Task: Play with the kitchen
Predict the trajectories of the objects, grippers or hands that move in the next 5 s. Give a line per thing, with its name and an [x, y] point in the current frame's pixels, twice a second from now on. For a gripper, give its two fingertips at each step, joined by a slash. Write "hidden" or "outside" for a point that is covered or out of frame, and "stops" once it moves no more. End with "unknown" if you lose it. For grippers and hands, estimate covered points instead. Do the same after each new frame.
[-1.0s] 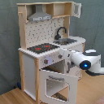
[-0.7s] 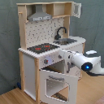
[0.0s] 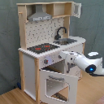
gripper: [63, 51]/[71, 52] [65, 51]/[72, 52] [67, 51]/[74, 51] [67, 52]/[74, 52] [66, 53]/[73, 53] [65, 54]/[71, 54] [63, 56]/[69, 55] [62, 57]/[67, 56] [59, 58]/[65, 55] [57, 57]/[63, 55] [59, 56]/[59, 56]

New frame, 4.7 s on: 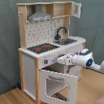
gripper: [57, 58]/[62, 55] [60, 56]/[60, 56] [60, 56]/[60, 56] [60, 56]/[60, 56] [60, 56]/[60, 56] [60, 56]/[60, 56] [60, 56]/[60, 56] [60, 56]/[60, 56] [59, 56]/[60, 56] [59, 53]/[61, 60] [60, 54]/[63, 60]

